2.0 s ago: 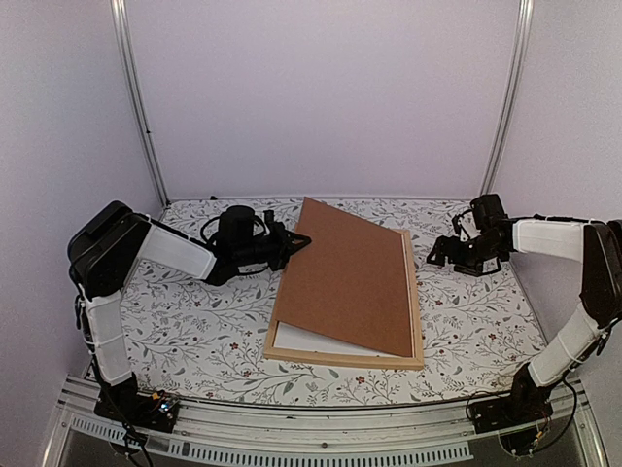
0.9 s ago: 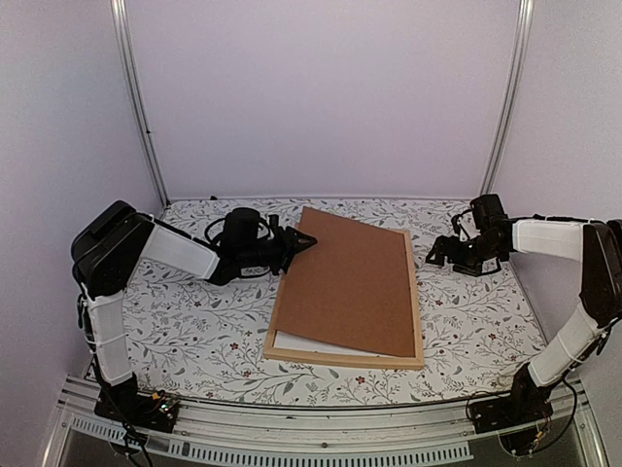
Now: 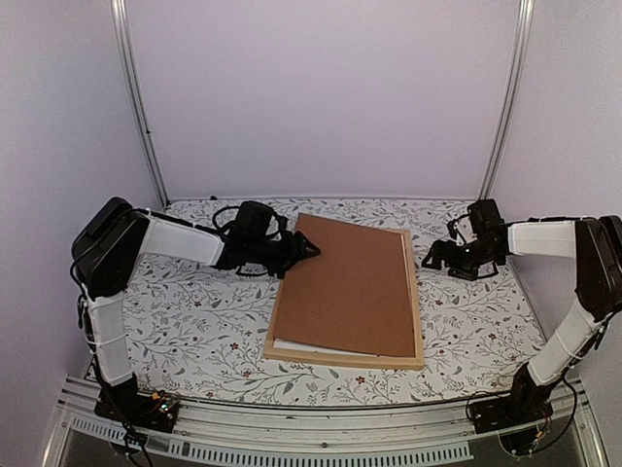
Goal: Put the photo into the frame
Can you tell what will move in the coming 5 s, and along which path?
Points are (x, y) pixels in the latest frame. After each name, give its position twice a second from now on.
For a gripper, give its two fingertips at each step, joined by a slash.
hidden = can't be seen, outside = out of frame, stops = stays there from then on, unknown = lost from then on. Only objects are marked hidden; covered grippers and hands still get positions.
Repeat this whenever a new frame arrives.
robot's left gripper: (303, 265)/(319, 252) (303, 272)/(322, 261) (301, 272)/(323, 263) (299, 273)/(324, 266) (298, 272)/(324, 265) (290, 270)/(317, 263) (285, 258)/(311, 251) (274, 257)/(299, 249) (277, 278)/(300, 270) (282, 298)/(303, 293) (271, 286)/(296, 288)
robot's right gripper: (424, 264)/(449, 273) (423, 268)/(449, 276) (422, 269)/(448, 278) (422, 269)/(446, 278) (422, 269)/(446, 278) (422, 269)/(446, 278) (422, 269)/(446, 278) (415, 271)/(439, 280) (396, 275)/(420, 284) (388, 263)/(412, 272) (386, 237)/(412, 241)

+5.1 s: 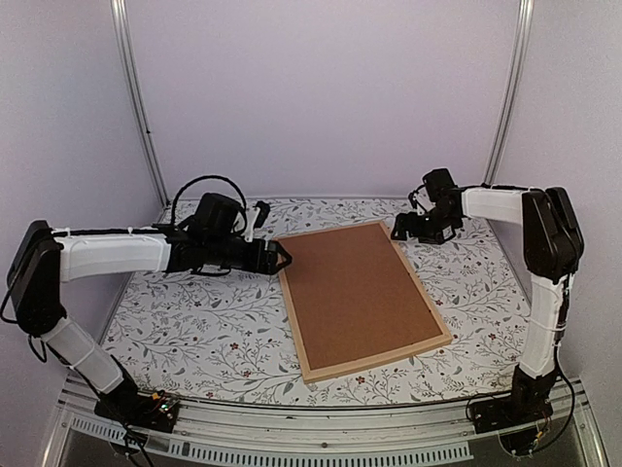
wooden picture frame: (357, 295) (357, 295) (357, 295) (357, 295) (358, 296) (357, 302) (356, 309) (356, 311) (356, 311) (351, 310) (348, 306)
brown backing board: (357, 294) (357, 294) (357, 294) (357, 294) (358, 295) (357, 301) (356, 308) (356, 310) (356, 310) (351, 309) (348, 305)
robot's left gripper: (265, 257)/(290, 260) (279, 223)/(301, 229) (291, 234)/(309, 241) (292, 236)/(309, 243) (293, 238)/(307, 245) (292, 243)/(305, 250) (282, 251)/(296, 258) (278, 226)/(298, 233) (283, 231)/(303, 237) (289, 236)/(308, 243) (284, 246)/(303, 252)
robot's right gripper: (392, 237)/(419, 241) (409, 262)/(436, 265) (411, 274)/(439, 279) (411, 274)/(438, 278) (411, 274)/(438, 278) (411, 277)/(438, 281) (420, 290)/(450, 296) (433, 307)/(463, 319) (436, 328)/(467, 344) (425, 337)/(457, 353) (414, 323)/(447, 337)

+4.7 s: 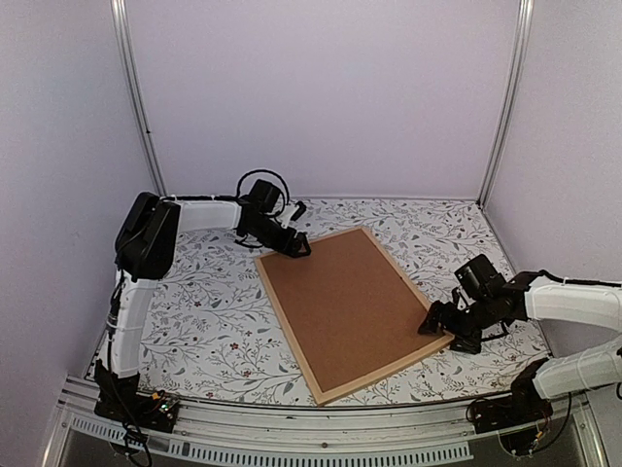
wooden picture frame: (346, 307) (350, 305) (353, 302) (354, 302) (355, 303) (355, 303) (357, 303) (360, 304) stops
brown backing board: (346, 306) (350, 304) (353, 301) (354, 301) (355, 302) (355, 302) (357, 302) (360, 303) stops
robot's left gripper: (290, 246)/(309, 252) (275, 252)/(292, 257) (259, 297)/(275, 302) (254, 280)/(276, 284) (249, 266)/(269, 267) (250, 271)/(270, 272) (255, 276)/(276, 277) (262, 281)/(280, 280) (265, 282)/(283, 281) stops
robot's right gripper: (419, 331)/(450, 347) (416, 308)/(448, 321) (413, 261)/(442, 273) (409, 244)/(436, 253) (410, 248)/(438, 256) (411, 251)/(439, 259) stops

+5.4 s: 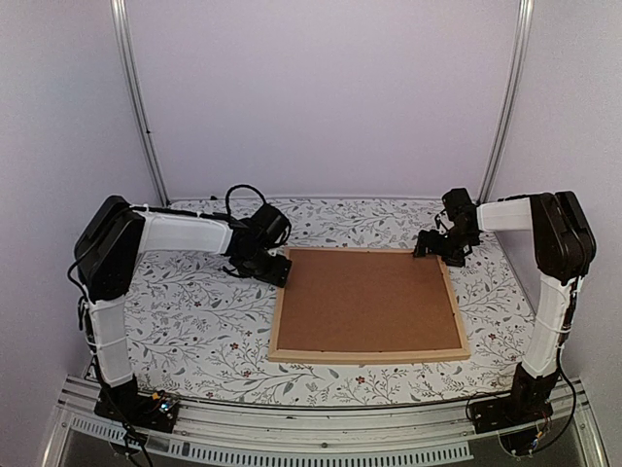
wooden picture frame: (365, 303) (364, 303) (358, 305) (352, 306) (352, 306) (352, 306) (352, 306) (356, 307) (362, 306) stops
brown backing board: (365, 302) (364, 302) (358, 303) (352, 305) (352, 305) (352, 305) (352, 305) (356, 305) (362, 301) (362, 297) (362, 295)
robot's left gripper: (261, 273)/(286, 281) (258, 272)/(285, 278) (254, 263)/(280, 266) (262, 258)/(285, 258) (268, 271)/(291, 269) (269, 274)/(292, 273) (274, 276)/(294, 273) (276, 275)/(291, 268) (282, 265)/(293, 257) (283, 260)/(294, 254) (285, 254)/(297, 248)
robot's right gripper: (413, 255)/(441, 264) (412, 255)/(440, 263) (402, 256)/(430, 264) (403, 257)/(431, 265) (412, 270)/(441, 278) (409, 278)/(438, 285) (408, 277)/(436, 286) (409, 278)/(438, 286) (413, 277)/(442, 285) stops

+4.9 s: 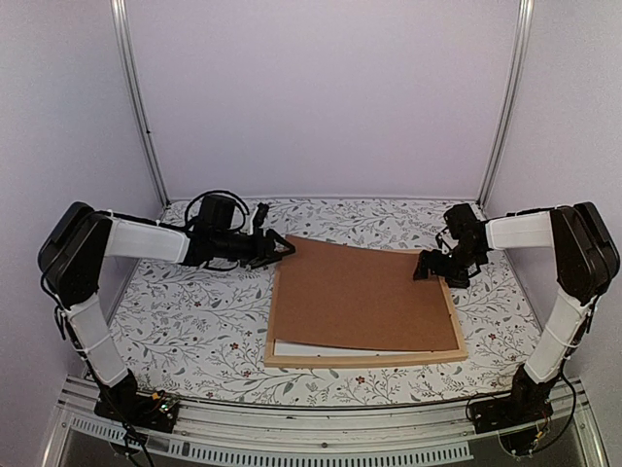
wooden picture frame: (362, 306) (362, 306) (360, 305) (358, 305) (357, 304) (357, 304) (348, 304) (342, 304) stops
brown backing board: (362, 296) (362, 295) (360, 298) (358, 301) (357, 302) (357, 302) (348, 302) (342, 302) stops
robot's left gripper: (284, 257)/(296, 250) (284, 256)/(297, 250) (280, 271)/(298, 269) (278, 274)/(299, 274) (279, 273)/(303, 278) (279, 273)/(305, 283) (290, 278)/(319, 291) (271, 272)/(301, 282) (264, 274)/(291, 277) (271, 276)/(297, 279) (271, 279)/(296, 283)
robot's right gripper: (413, 277)/(443, 285) (413, 277)/(443, 285) (412, 277)/(442, 285) (410, 277)/(439, 285) (409, 278)/(439, 285) (408, 278)/(438, 285) (401, 275)/(430, 282) (396, 275)/(425, 282) stops

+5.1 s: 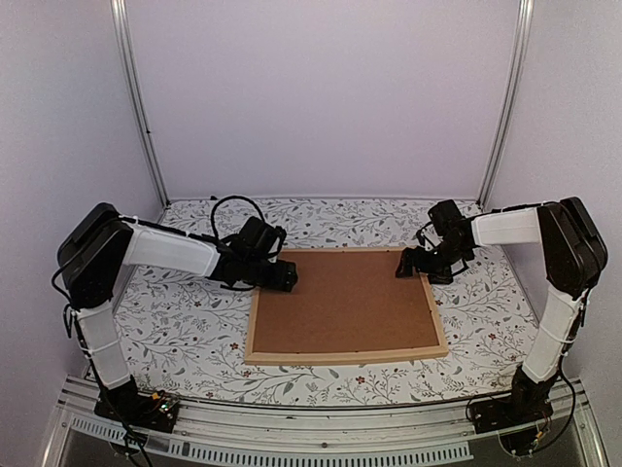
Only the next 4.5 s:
wooden picture frame: (342, 304) (342, 304) (342, 304) (342, 304) (342, 304) (343, 304) (350, 304) (353, 303) stops
brown backing board: (342, 302) (342, 302) (342, 302) (342, 302) (342, 302) (343, 302) (350, 303) (352, 296) (353, 288) (353, 283)
robot's left gripper: (271, 280)/(295, 284) (270, 281)/(294, 285) (257, 284)/(286, 290) (256, 273)/(283, 274) (262, 277)/(288, 276) (264, 276)/(286, 271) (269, 279)/(286, 269) (274, 263)/(284, 250) (279, 244)/(285, 233) (283, 231)/(287, 221)

